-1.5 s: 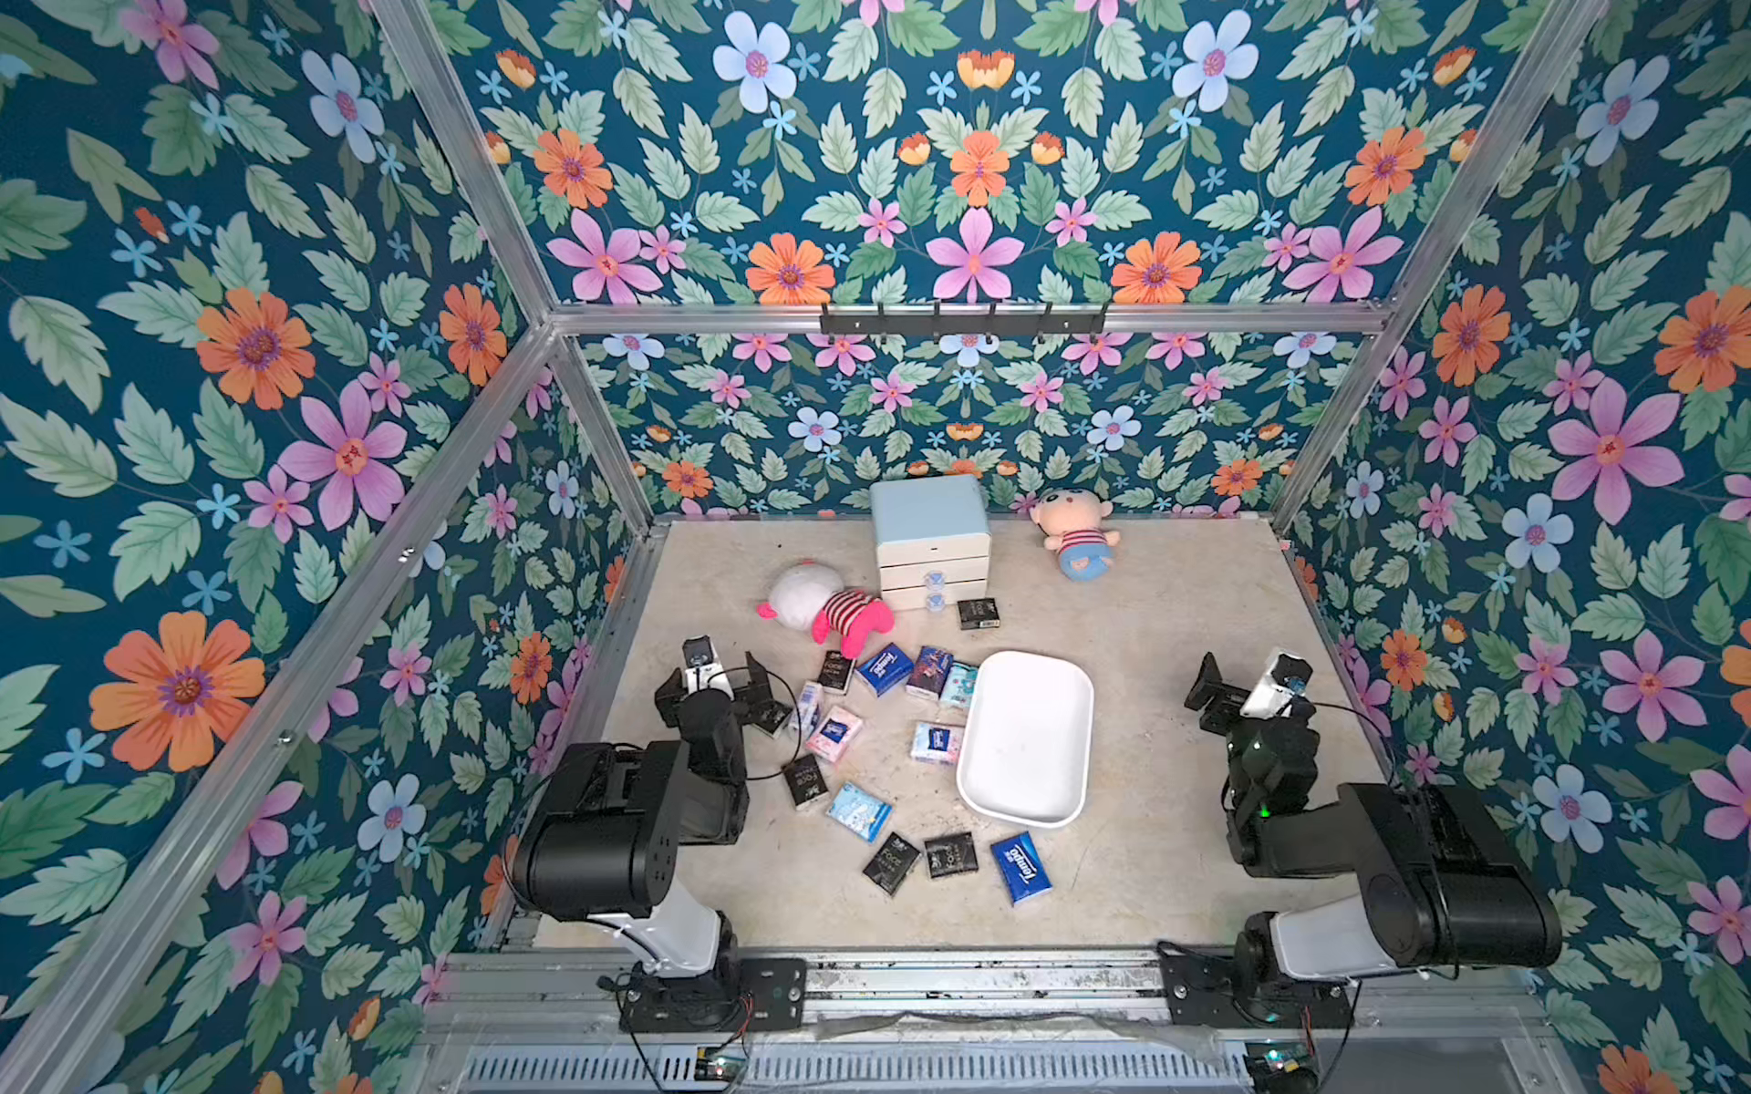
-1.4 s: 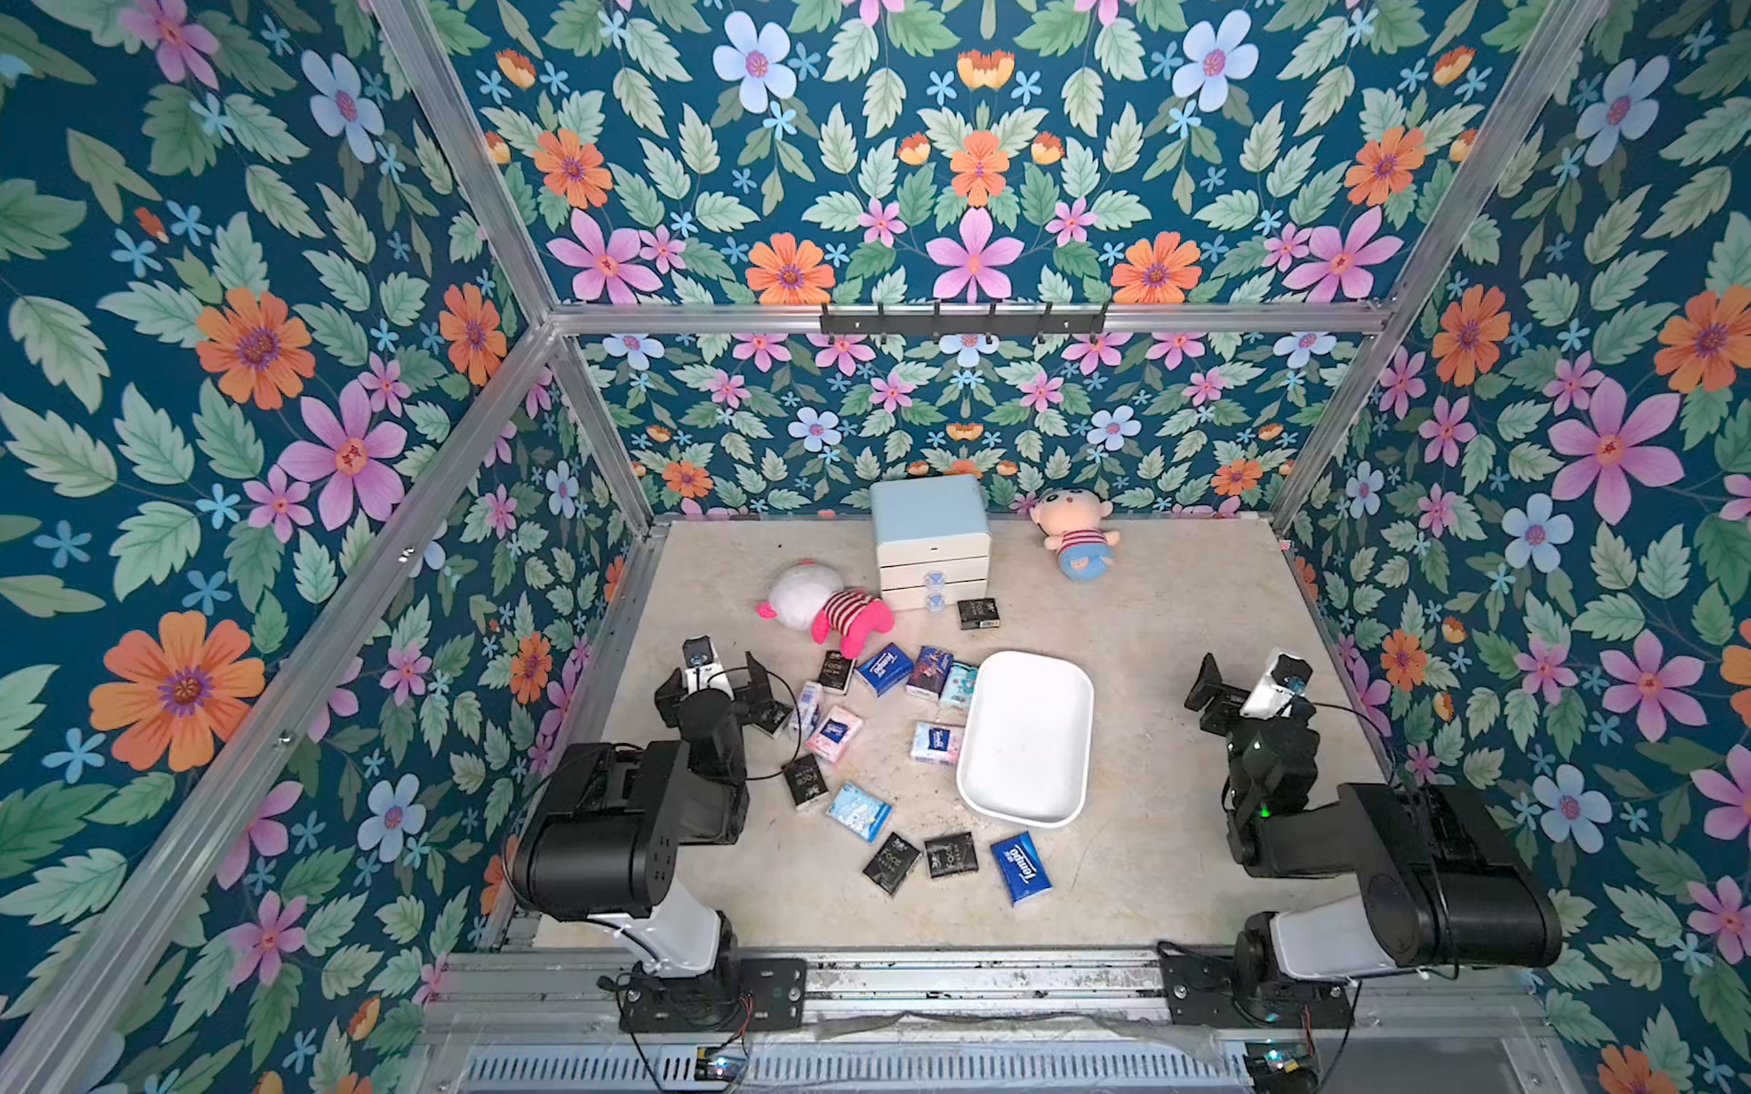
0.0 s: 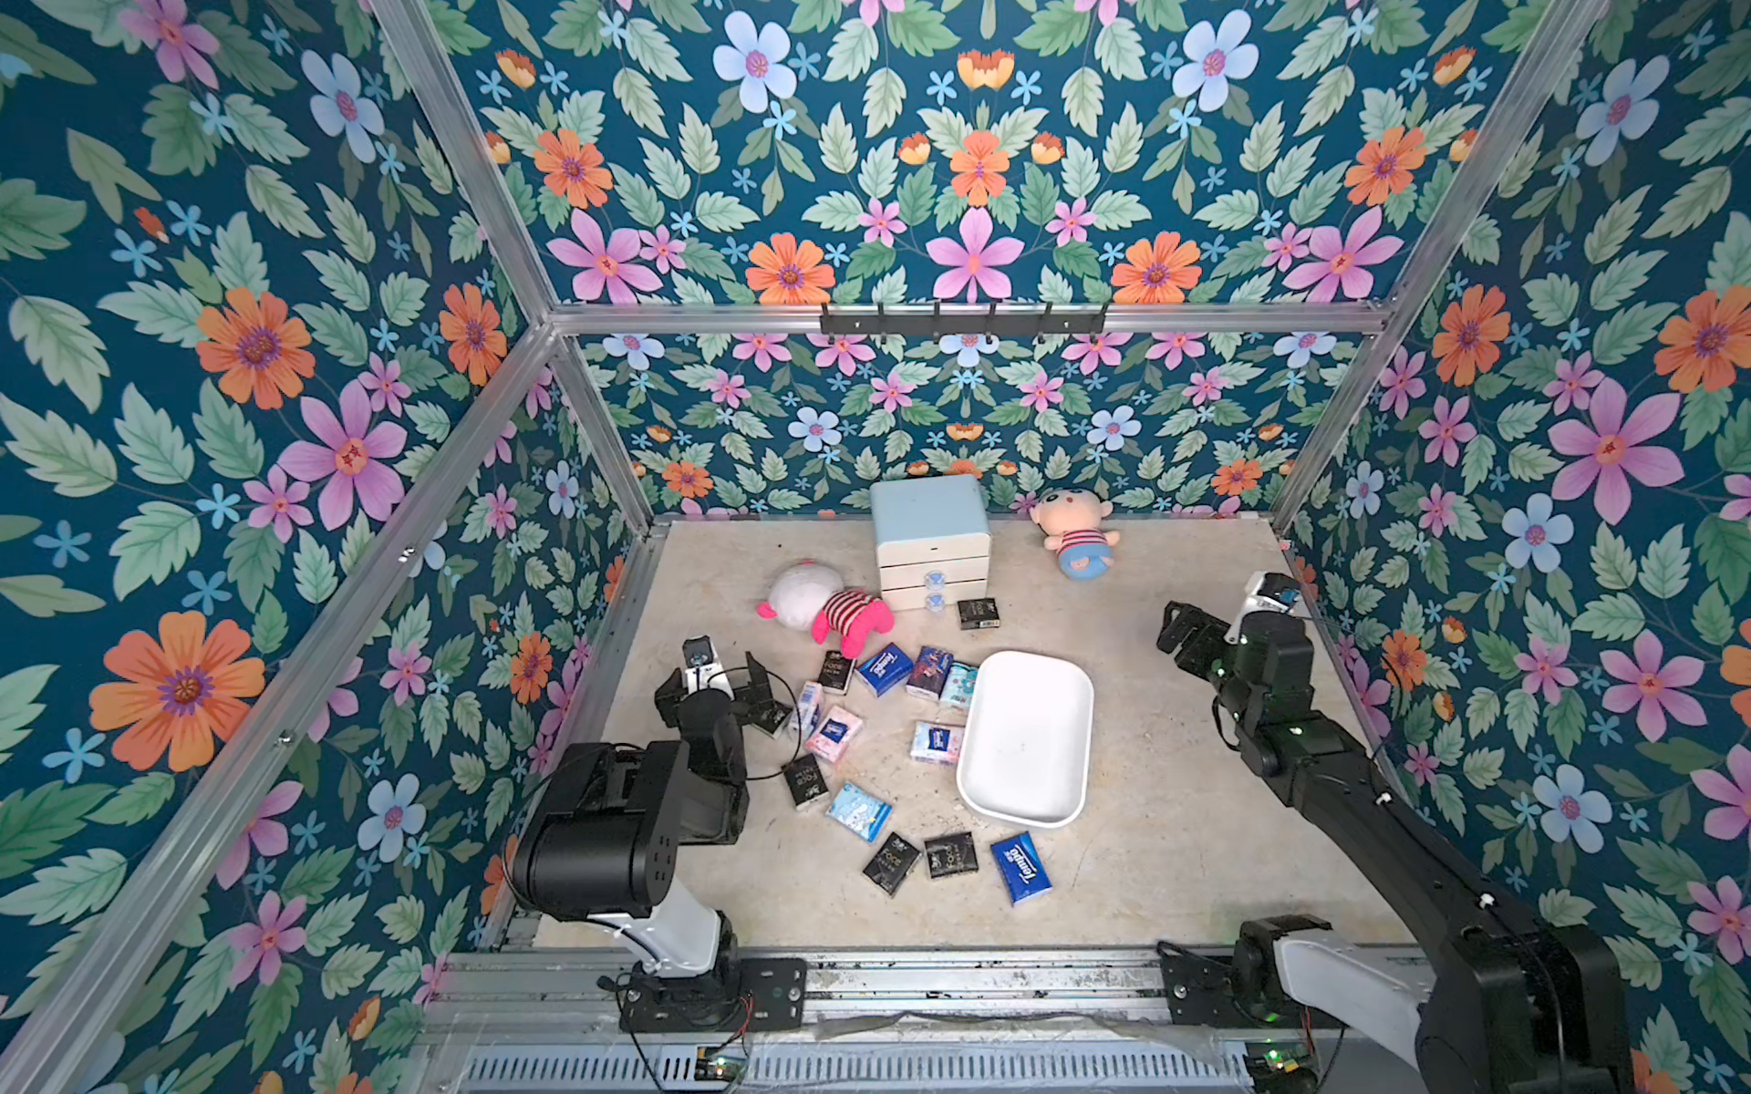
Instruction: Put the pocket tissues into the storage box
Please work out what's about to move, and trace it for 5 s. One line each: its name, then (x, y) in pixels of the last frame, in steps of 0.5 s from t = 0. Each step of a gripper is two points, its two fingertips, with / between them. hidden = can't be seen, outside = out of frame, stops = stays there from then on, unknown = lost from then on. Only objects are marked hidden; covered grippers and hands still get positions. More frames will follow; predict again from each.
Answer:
dark blue tissue pack: (1020, 867) (1020, 867) (1020, 867) (1016, 871) hidden (1051, 741) (1045, 714) (1047, 702) stops
left gripper: (752, 656)/(777, 717) (750, 645)/(776, 695) (748, 634)/(775, 673) (759, 664)/(782, 704) (779, 662)/(803, 701) (804, 642)/(827, 678) (819, 646)/(839, 678) (829, 686)/(834, 717) (839, 745)/(819, 777) (874, 779)/(823, 833) (886, 792)/(833, 849)
right gripper: (1174, 604)/(1160, 645) (1102, 705)/(1096, 748) (1030, 805)/(1032, 851) (985, 849)/(999, 894) (990, 848)/(1002, 892) (1037, 743)/(1033, 789) (1039, 693)/(1038, 732) (1039, 663)/(1039, 700) (1047, 633)/(1041, 673) (1068, 609)/(1060, 651) (1094, 607)/(1084, 651)

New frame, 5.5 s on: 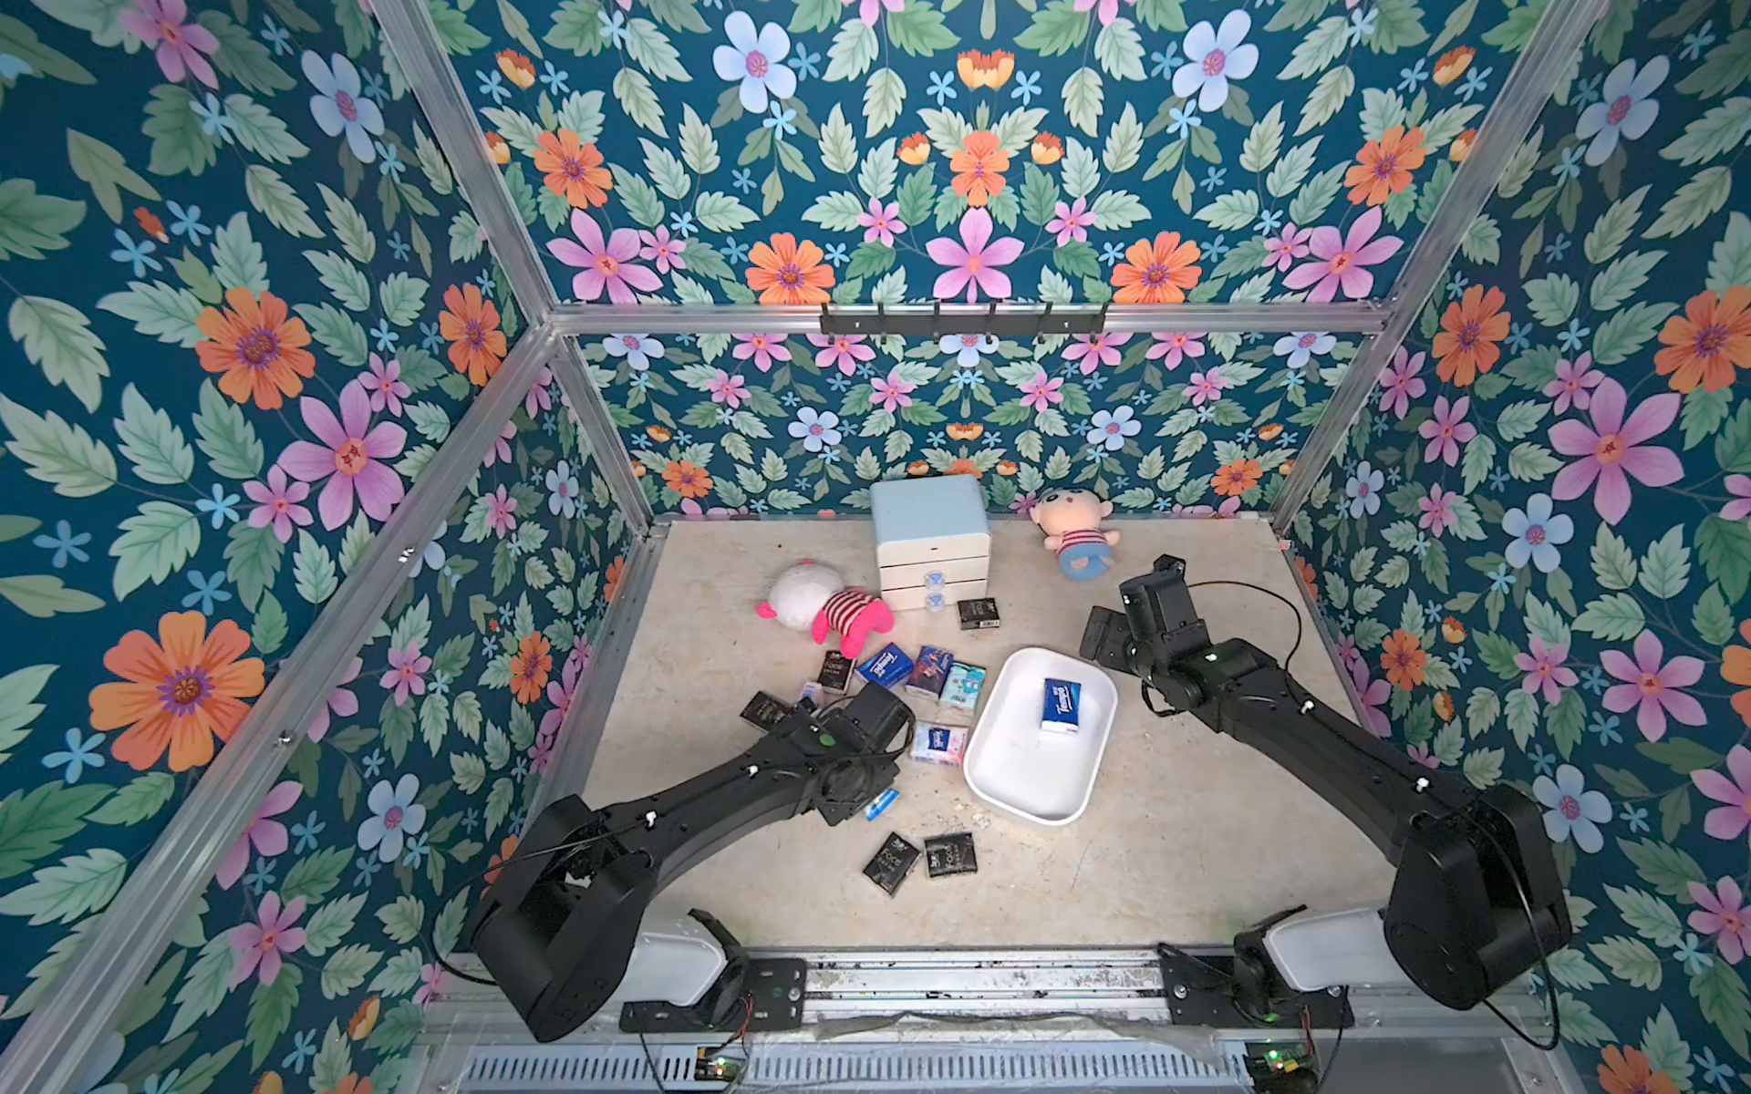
light blue tissue pack: (873, 799) (933, 706) (1001, 667) (1013, 679) (1023, 689) stops
pale pink tissue pack: (804, 708) hidden hidden hidden hidden hidden (804, 708) (804, 708) (804, 708) (807, 706) (865, 670)
left gripper: (892, 777)/(843, 820) (952, 689)/(908, 711) (1026, 659)/(977, 662) (1039, 670)/(988, 669) (1051, 679)/(998, 674) (1056, 645)/(988, 645) (949, 668)/(894, 680) (868, 692)/(808, 704) (839, 707)/(781, 716) (832, 706)/(791, 708) (878, 656)/(840, 676)
right gripper: (1094, 610)/(1084, 656) (1097, 626)/(1086, 673) (1141, 648)/(1124, 689) (1152, 657)/(1134, 699) (1161, 665)/(1142, 708) (1127, 670)/(1111, 708) (1095, 650)/(1081, 686) (1085, 632)/(1071, 668) (1082, 621)/(1070, 658) (1089, 615)/(1078, 654) (1100, 629)/(1089, 670)

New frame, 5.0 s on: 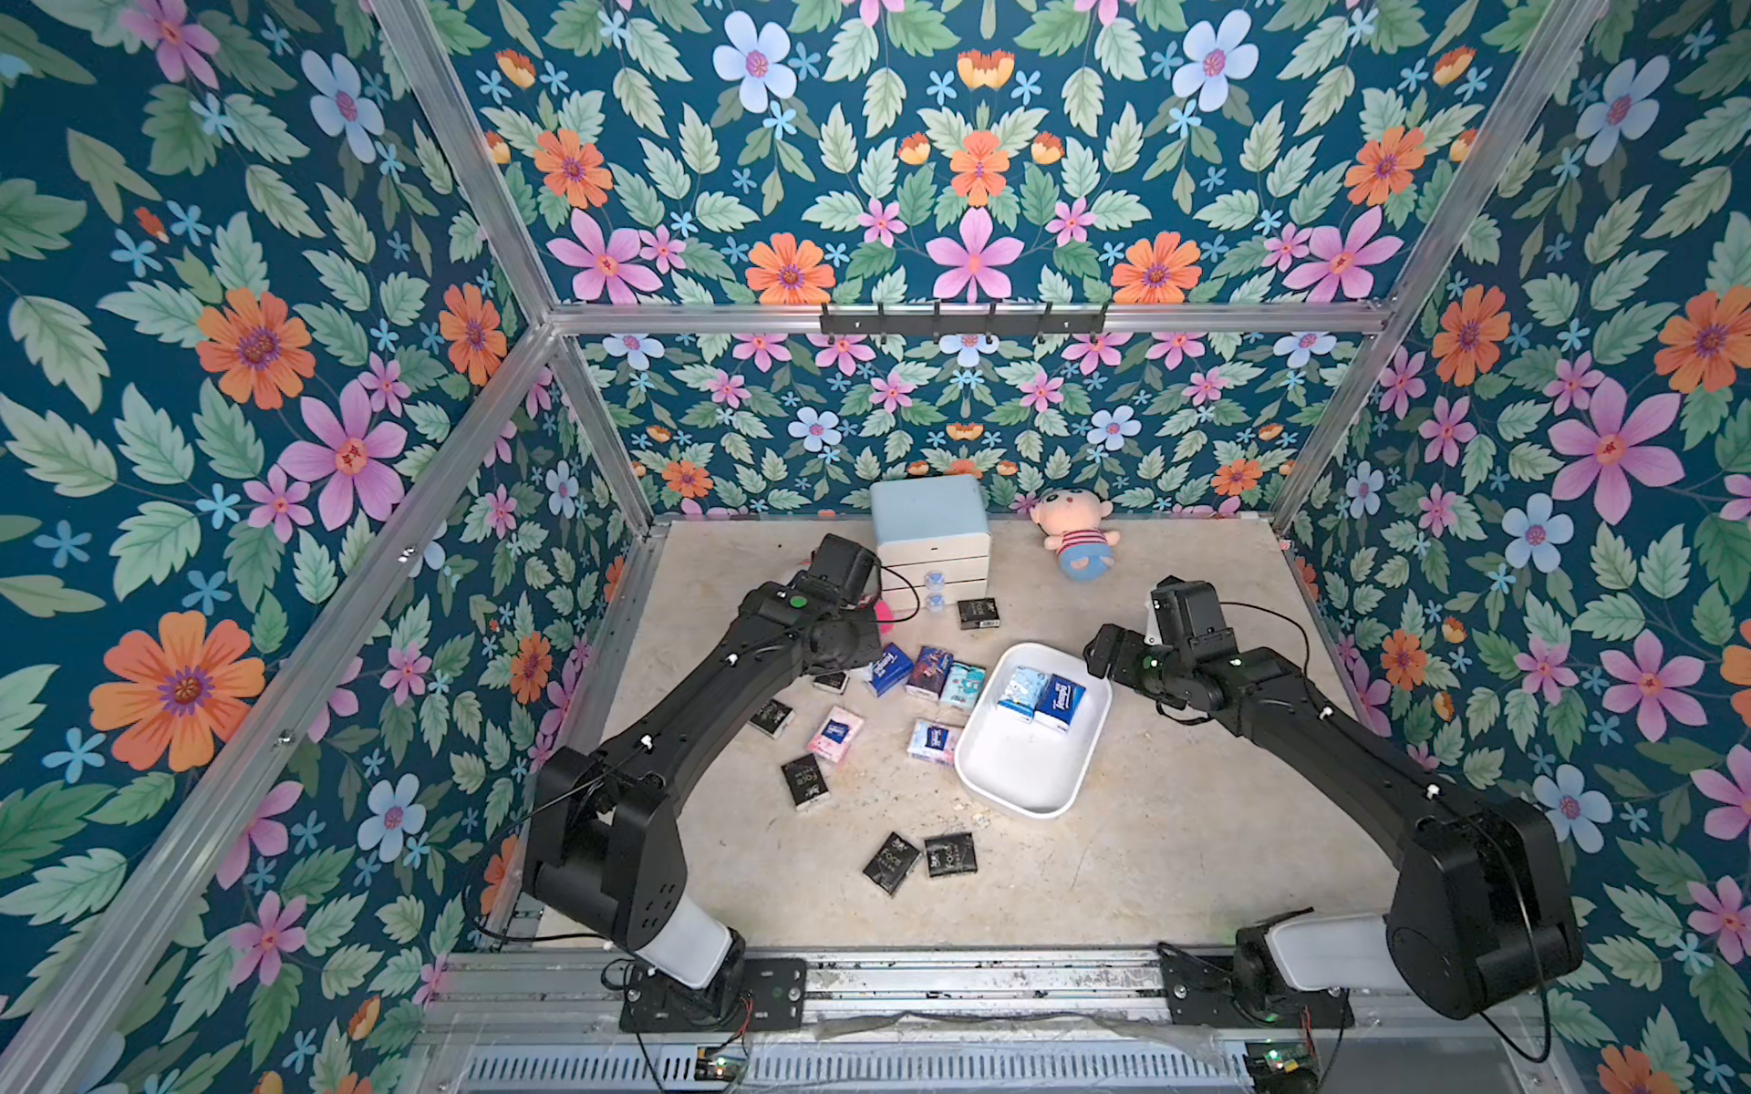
pale pink tissue pack: (865, 670) (974, 654) (1006, 659) (1037, 665) (1032, 667) (1023, 673) (1020, 670) (1028, 722) (1034, 764) stops
left gripper: (878, 656)/(840, 676) (977, 640)/(949, 659) (1008, 644)/(982, 663) (1040, 648)/(1015, 667) (1042, 654)/(1007, 673) (1034, 618)/(990, 637) (889, 684)/(835, 703) (879, 691)/(822, 709) (870, 703)/(812, 717) (870, 728)/(807, 731) (869, 740)/(804, 736)
right gripper: (1100, 629)/(1089, 670) (1119, 635)/(1105, 676) (1124, 641)/(1111, 682) (1130, 648)/(1116, 689) (1130, 654)/(1116, 695) (1108, 670)/(1094, 706) (1100, 667)/(1089, 706) (1106, 663)/(1101, 704) (1110, 656)/(1109, 700) (1105, 644)/(1099, 685) (1104, 642)/(1095, 683)

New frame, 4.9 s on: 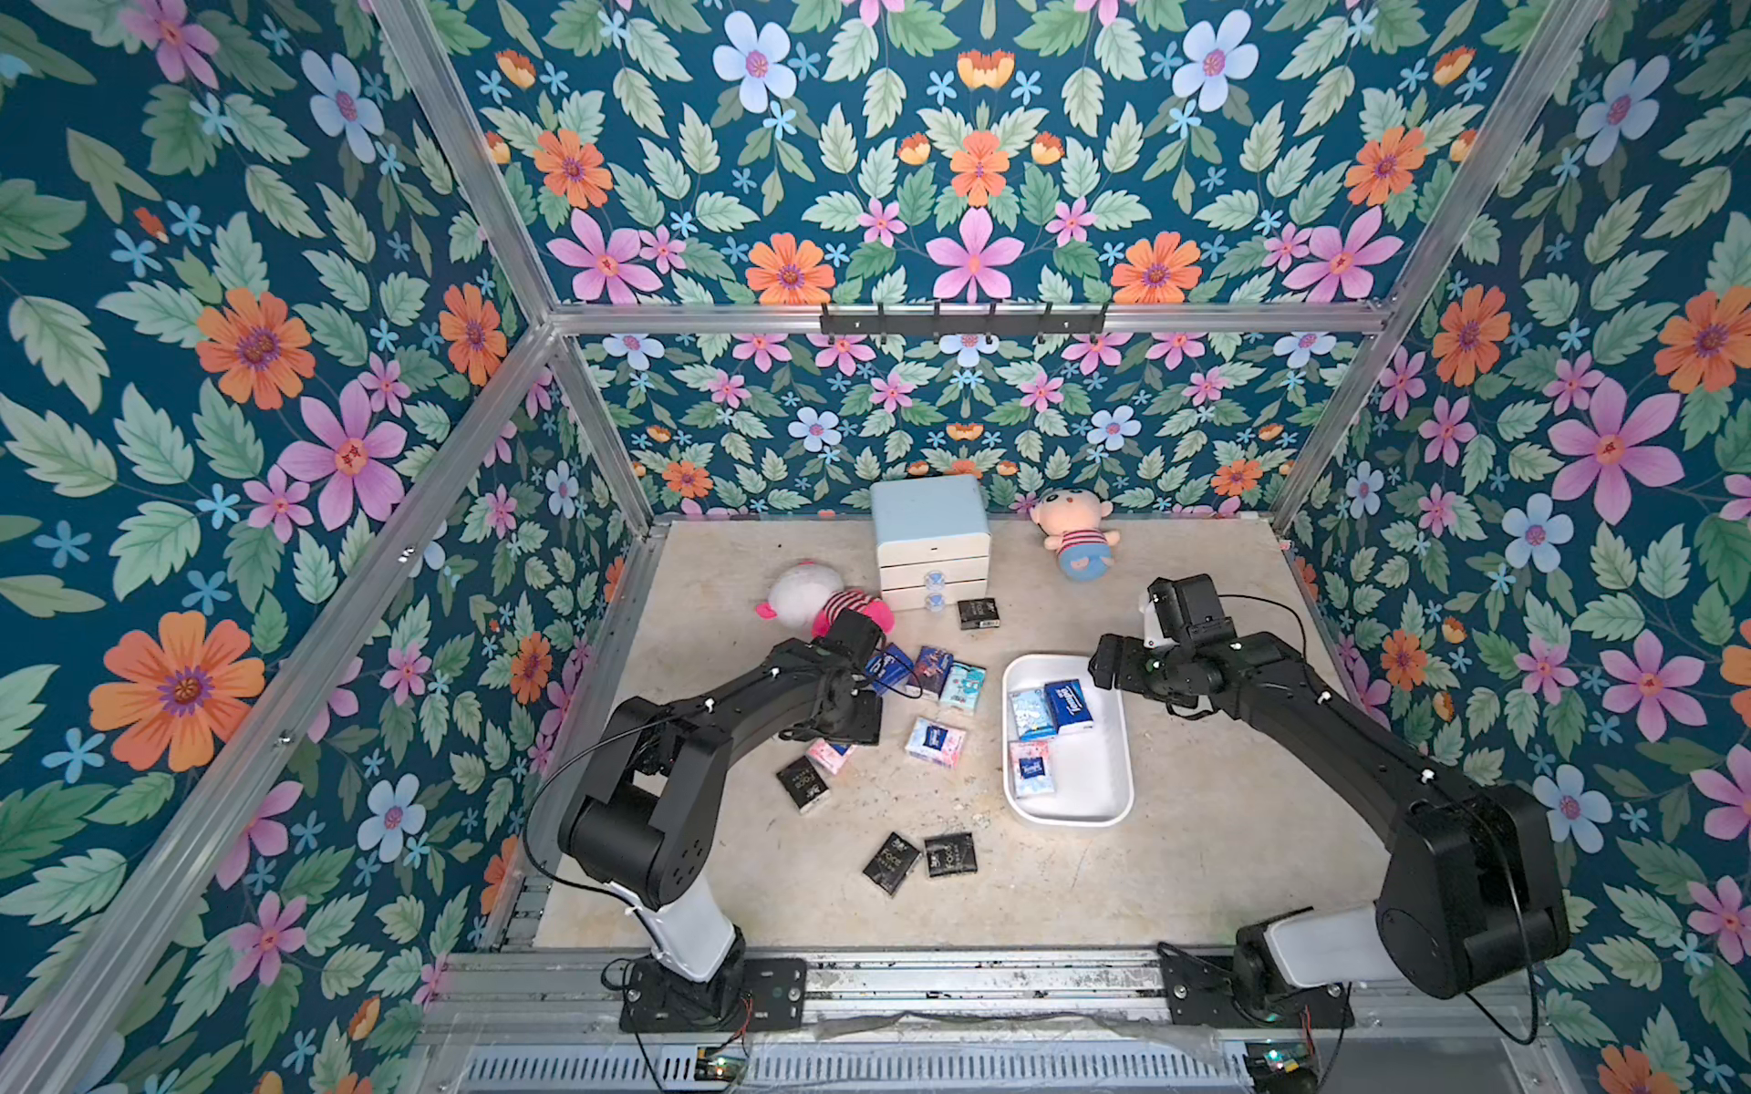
pink tissue pack: (829, 747) (829, 748) (829, 749) (884, 700) (984, 696) (1029, 700) stops
left gripper: (870, 738)/(804, 736) (865, 745)/(804, 737) (860, 751)/(804, 738) (911, 698)/(859, 701) (1011, 687)/(959, 695) (1057, 685)/(1003, 692) (1060, 677)/(992, 689) (996, 700)/(928, 725) (956, 713)/(899, 748) (953, 715)/(913, 756) (952, 721)/(909, 777)
right gripper: (1103, 640)/(1094, 681) (1108, 648)/(1098, 690) (1113, 655)/(1102, 699) (1116, 659)/(1105, 703) (1131, 667)/(1118, 710) (1146, 669)/(1133, 712) (1151, 661)/(1137, 705) (1134, 650)/(1122, 693) (1127, 652)/(1116, 697) (1134, 671)/(1123, 717) (1128, 678)/(1117, 722)

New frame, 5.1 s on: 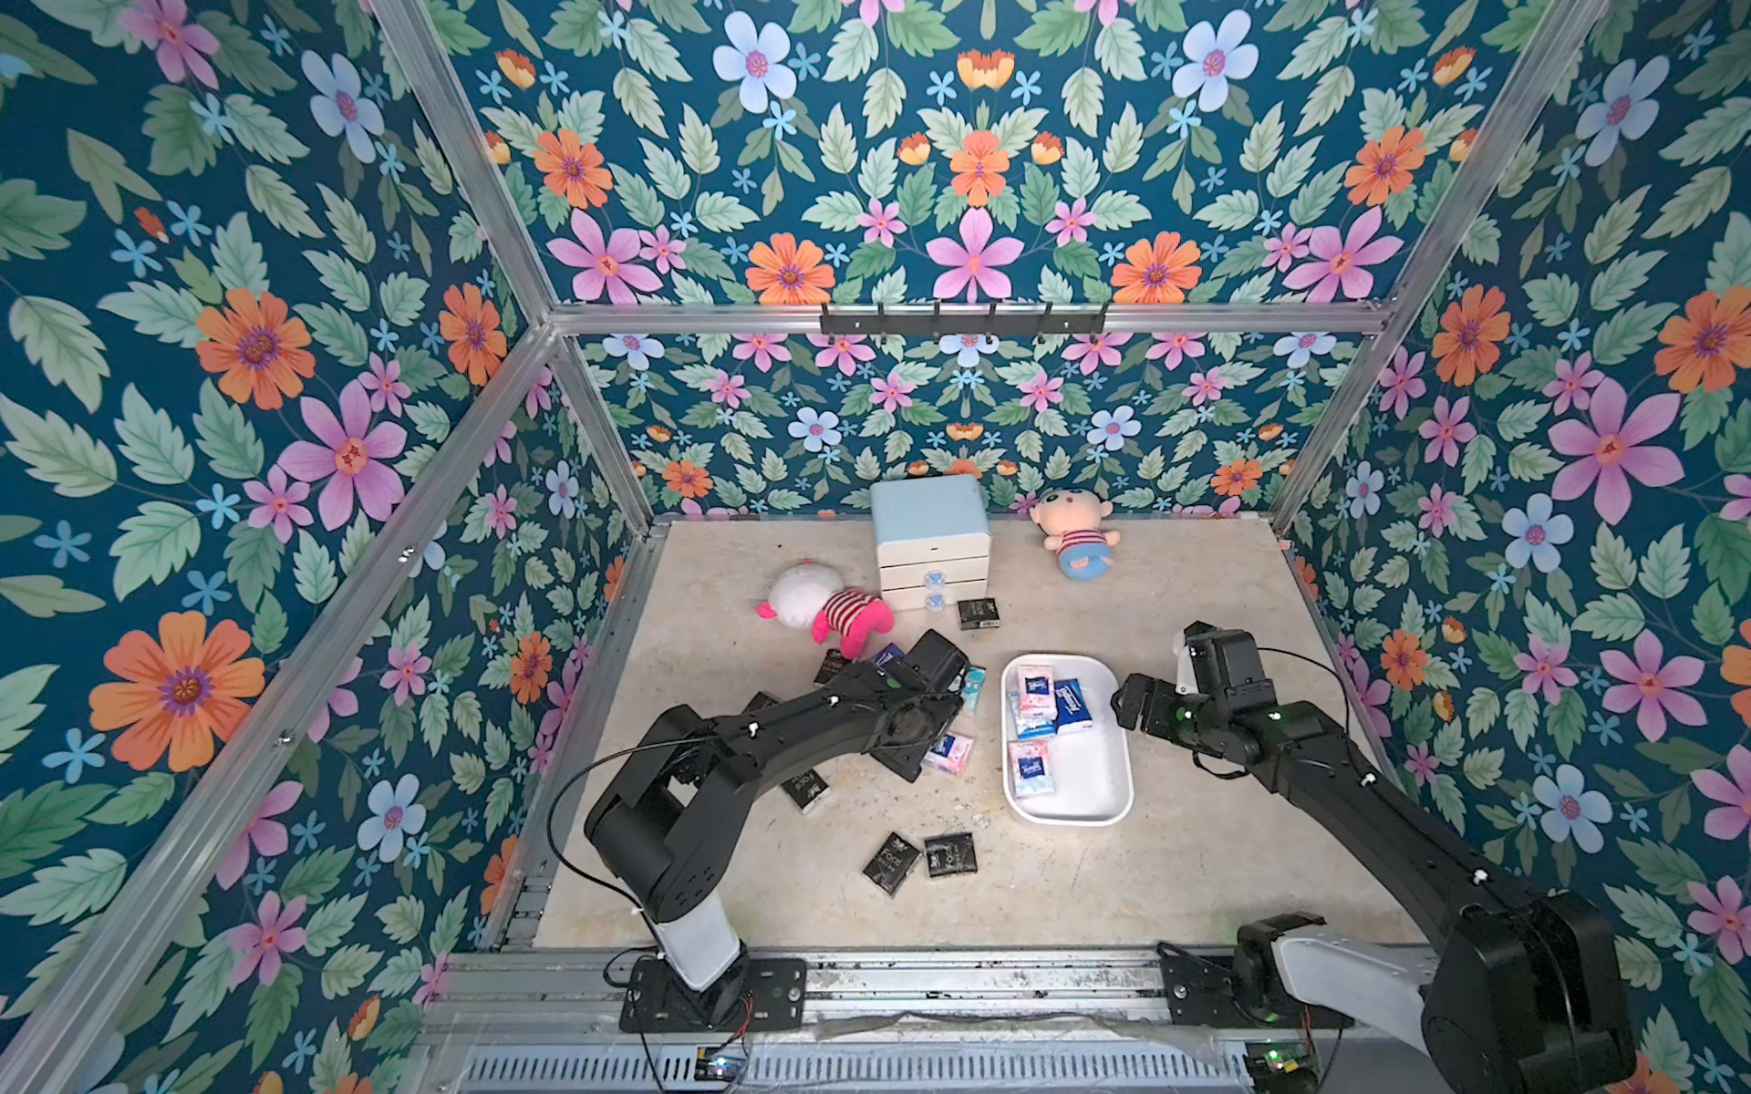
white and pink tissue pack: (947, 749) (955, 747) (957, 749) (954, 736) (980, 672) (1042, 662) (1071, 679) stops
left gripper: (952, 722)/(908, 779) (966, 719)/(925, 779) (971, 721)/(932, 776) (971, 713)/(931, 760) (1001, 655)/(949, 686) (1061, 651)/(1012, 664) (1089, 668)/(1040, 673) (1078, 684)/(1029, 689) (1086, 659)/(1015, 667) (958, 637)/(897, 656) (904, 652)/(849, 676)
right gripper: (1127, 678)/(1116, 722) (1124, 673)/(1113, 717) (1134, 677)/(1123, 722) (1140, 677)/(1129, 723) (1139, 668)/(1125, 713) (1157, 676)/(1143, 722) (1176, 689)/(1160, 733) (1176, 689)/(1160, 733) (1163, 676)/(1146, 722) (1122, 659)/(1111, 703) (1091, 645)/(1083, 688)

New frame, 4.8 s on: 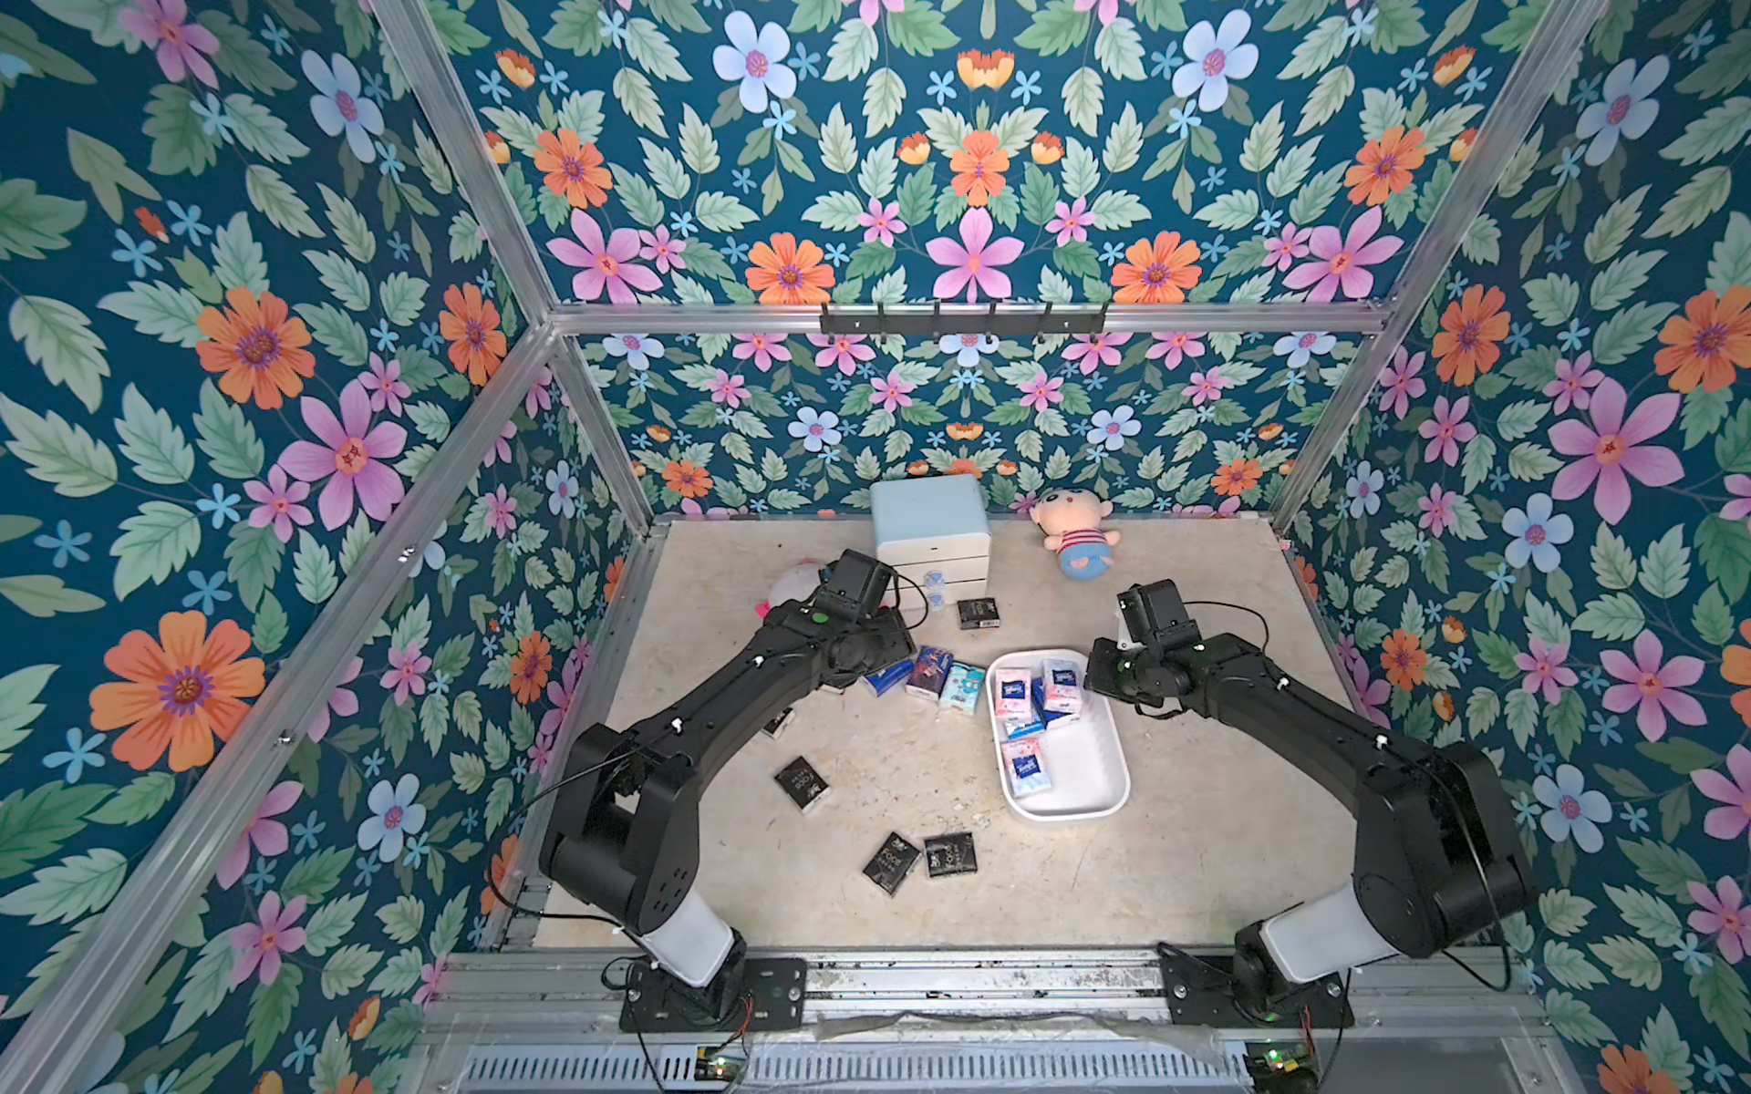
left gripper: (908, 651)/(854, 676) (896, 653)/(839, 678) (914, 644)/(857, 664) (916, 654)/(862, 665) (915, 673)/(856, 679) (914, 686)/(854, 688) (914, 690)/(856, 691) (925, 693)/(870, 694) (944, 694)/(892, 698) (1010, 716)/(962, 725) (1076, 749)/(1031, 761)
right gripper: (1097, 645)/(1089, 689) (1078, 643)/(1072, 684) (1079, 631)/(1070, 674) (1086, 635)/(1075, 676) (1095, 638)/(1086, 681) (1101, 640)/(1092, 682) (1104, 640)/(1092, 679) (1108, 646)/(1093, 684) (1113, 656)/(1096, 694) (1139, 656)/(1121, 694) (1157, 667)/(1139, 706)

